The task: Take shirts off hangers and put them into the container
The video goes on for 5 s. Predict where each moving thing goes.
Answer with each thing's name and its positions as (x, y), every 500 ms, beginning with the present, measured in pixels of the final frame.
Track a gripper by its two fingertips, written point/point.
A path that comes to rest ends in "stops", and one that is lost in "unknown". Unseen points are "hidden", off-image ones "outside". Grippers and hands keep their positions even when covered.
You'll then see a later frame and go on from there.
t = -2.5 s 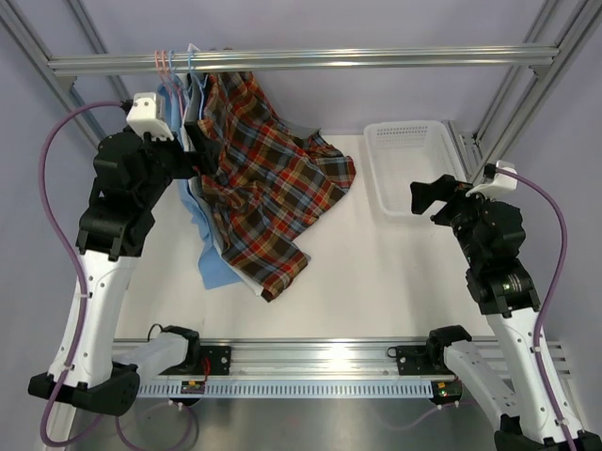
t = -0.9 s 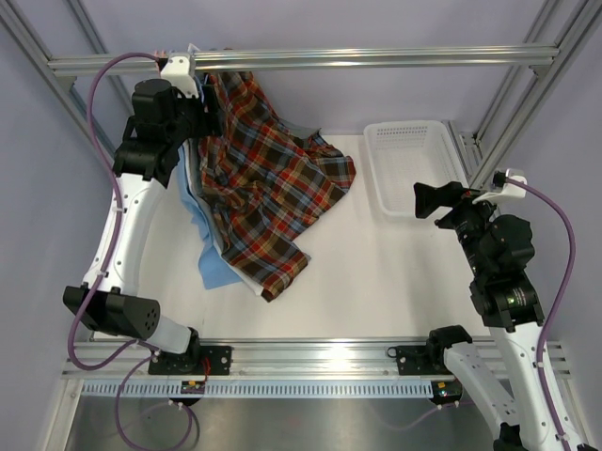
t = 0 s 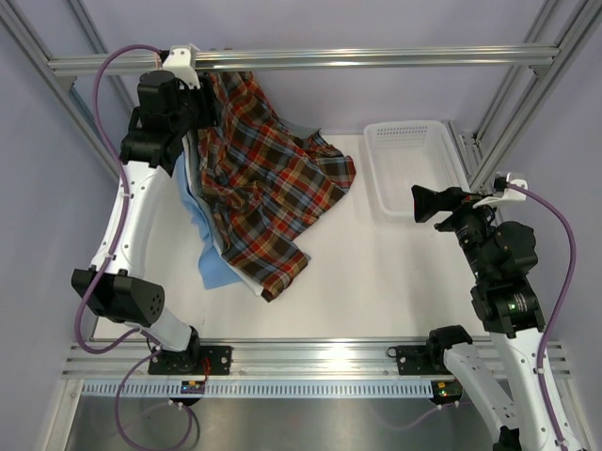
red plaid shirt: (265, 182) (265, 182) (265, 182) (266, 182) (265, 181) (263, 177) (273, 182) (282, 187) (290, 191) (287, 190) (284, 188)
light blue hanger: (204, 105) (204, 105) (204, 105) (206, 105) (203, 103) (200, 98) (220, 114) (242, 130) (260, 145) (253, 147) (247, 148)
robot's left gripper: (203, 105)/(220, 105) (194, 102)/(214, 102) (197, 102)/(214, 101) (206, 101)/(206, 101) (201, 100)/(201, 100) (201, 102)/(201, 102) (196, 124)/(196, 124) (242, 138)/(242, 138) (253, 142)/(253, 142) (244, 143)/(244, 143) (246, 142)/(246, 142)
robot's right gripper: (415, 186)/(447, 188) (416, 187)/(448, 189) (417, 187)/(449, 189) (414, 188)/(446, 189) (414, 188)/(446, 189) (412, 187)/(444, 189) (402, 186)/(432, 187) (352, 201)/(377, 191) (298, 211)/(326, 195) (276, 224)/(304, 202) (268, 218)/(293, 198)

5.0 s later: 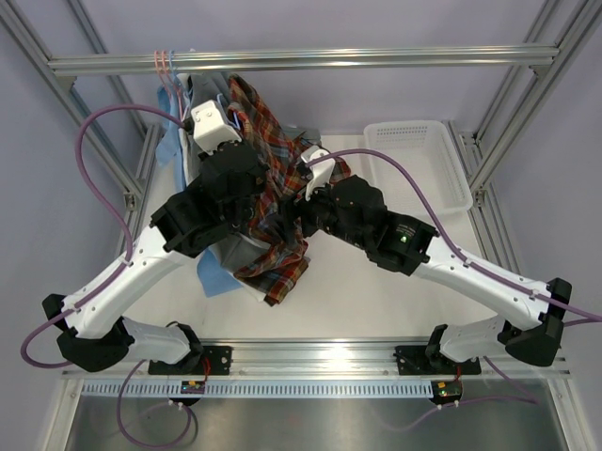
red plaid shirt: (284, 188) (283, 188) (284, 188) (284, 191) (290, 199) (290, 198) (298, 201) stops
light blue hanger: (246, 148) (245, 148) (247, 148) (246, 144) (241, 144) (248, 142) (270, 137) (283, 137) (283, 139) (279, 140) (277, 138)
robot's left gripper: (246, 142)/(246, 142) (247, 142)/(247, 141) (250, 141)/(250, 141) (251, 140)/(252, 139) (232, 152)/(267, 135) (173, 169)/(193, 159) (245, 154)/(266, 149) (234, 149)/(249, 141) (246, 125)/(246, 117) (252, 124)/(248, 116) (263, 139)/(268, 134)
robot's right gripper: (267, 218)/(292, 198) (263, 220)/(287, 200) (274, 214)/(295, 197) (287, 203)/(287, 203) (290, 208)/(290, 208) (299, 204)/(299, 204) (314, 200)/(314, 200) (331, 199)/(331, 199) (328, 201)/(328, 201) stops

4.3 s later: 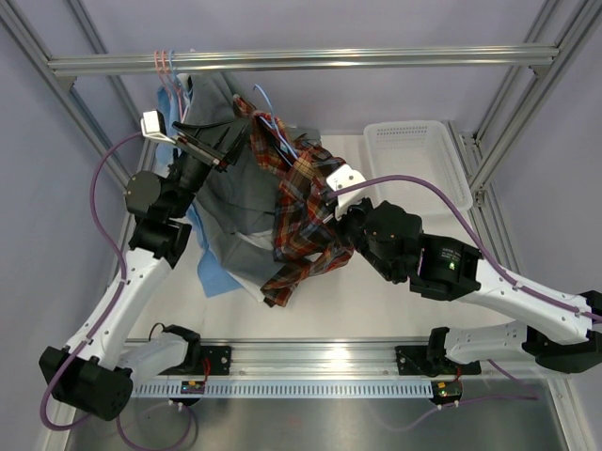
red plaid shirt: (303, 204) (302, 203) (301, 202) (301, 201) (301, 201) (301, 201) (302, 201) (304, 205) (307, 203) (308, 196) (310, 190)
light blue hanger: (279, 140) (278, 139) (276, 138) (275, 137) (275, 136) (275, 135) (275, 135) (280, 139) (285, 138) (286, 130) (287, 123)
robot's left gripper: (250, 125)/(247, 117) (261, 134)/(264, 127) (266, 136)/(271, 131) (277, 130)/(281, 127) (278, 129)/(279, 127) (279, 128)/(279, 128) (279, 124)/(279, 124) (299, 138)/(299, 138) (298, 122)/(298, 122) (300, 116)/(300, 116) (302, 110)/(302, 110)
robot's right gripper: (327, 201)/(327, 201) (325, 199)/(325, 199) (324, 198)/(324, 198) (322, 198)/(322, 198) (322, 198)/(322, 198) (322, 197)/(322, 197) (309, 204)/(343, 179) (324, 187)/(343, 175) (321, 193)/(347, 180) (312, 190)/(329, 182) (320, 189)/(335, 181)

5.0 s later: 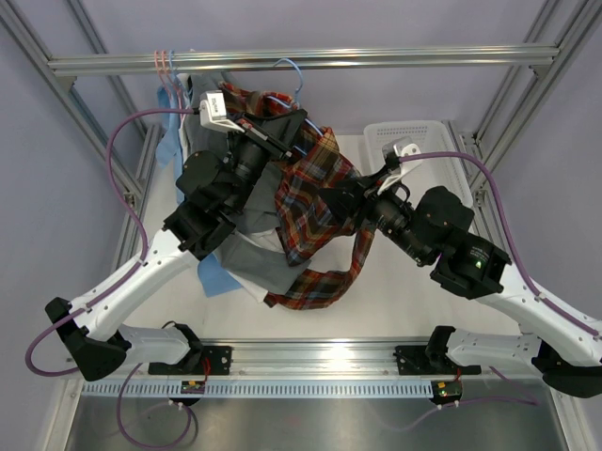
red plaid shirt: (310, 190) (311, 188) (310, 185) (310, 184) (310, 183) (309, 184) (314, 190) (319, 196) (324, 203) (335, 208) (335, 212)
light blue hanger: (287, 122) (288, 118) (287, 112) (286, 112) (281, 111) (281, 112) (283, 123) (284, 134) (286, 147) (280, 141) (276, 129)
robot's left gripper: (303, 110)/(303, 110) (302, 102)/(302, 102) (300, 100)/(300, 100) (300, 100)/(300, 100) (294, 100)/(294, 100) (295, 100)/(295, 100) (295, 101)/(295, 101) (294, 103)/(294, 103) (296, 119)/(296, 119) (263, 116)/(263, 116) (255, 107)/(255, 107)
robot's right gripper: (320, 189)/(335, 181) (356, 194)/(373, 185) (359, 199)/(377, 190) (356, 200)/(372, 193) (377, 195)/(394, 188) (366, 195)/(382, 188) (362, 193)/(371, 190) (368, 193)/(368, 193) (394, 192)/(394, 192) (439, 201)/(439, 201) (420, 209)/(420, 209)

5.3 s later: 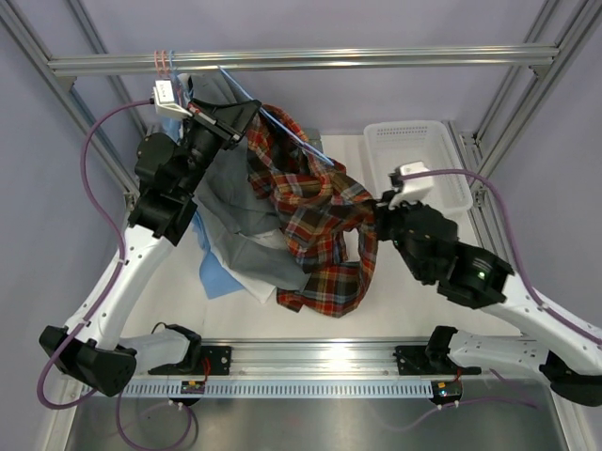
red plaid shirt: (317, 214) (313, 222) (313, 226) (313, 228) (314, 228) (314, 228) (314, 228) (314, 225) (314, 222) (315, 220) (348, 207)
light blue hanger: (277, 120) (275, 147) (277, 161) (267, 167) (252, 144) (246, 118) stops
robot's left gripper: (258, 101)/(258, 101) (256, 116)/(256, 116) (263, 134)/(263, 134) (257, 138)/(257, 138) (249, 113)/(249, 113) (241, 81)/(241, 81) (241, 84)/(241, 84) (242, 96)/(242, 96) (227, 95)/(244, 101) (227, 105)/(241, 112) (229, 104)/(241, 111)
robot's right gripper: (374, 200)/(374, 200) (346, 166)/(346, 166) (335, 186)/(335, 186) (328, 203)/(328, 203) (327, 210)/(327, 210) (329, 207)/(329, 207) (332, 204)/(332, 204) (342, 185)/(342, 185) (351, 178)/(351, 178) (357, 175)/(357, 175) (358, 175)/(358, 175)

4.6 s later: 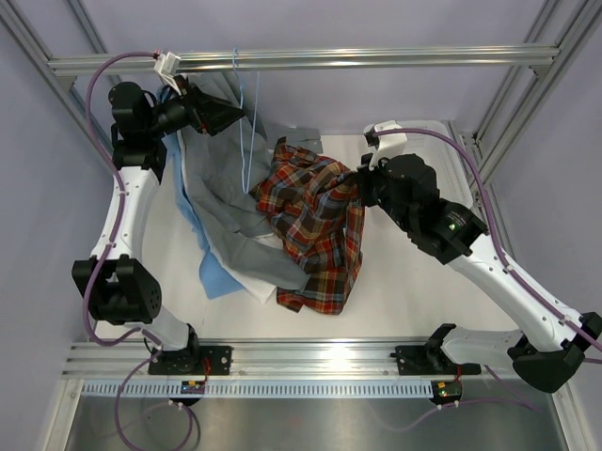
red plaid shirt: (315, 220) (361, 203) (406, 185) (458, 184) (454, 216) (383, 228) (355, 251) (359, 265) stops
robot's left gripper: (230, 103)/(242, 110) (223, 107)/(237, 114) (244, 145)/(246, 146) (241, 170)/(259, 176) (255, 175)/(279, 185) (257, 176)/(283, 185) (251, 173)/(278, 183) (252, 174)/(279, 185) stops
robot's right gripper: (357, 175)/(357, 175) (360, 170)/(360, 170) (397, 110)/(397, 110) (543, 43)/(543, 43) (552, 21)/(552, 21) (350, 102)/(350, 102) (369, 186)/(369, 186) (346, 236)/(346, 236) (324, 247)/(351, 240) (320, 267)/(347, 257) (309, 281)/(336, 269)

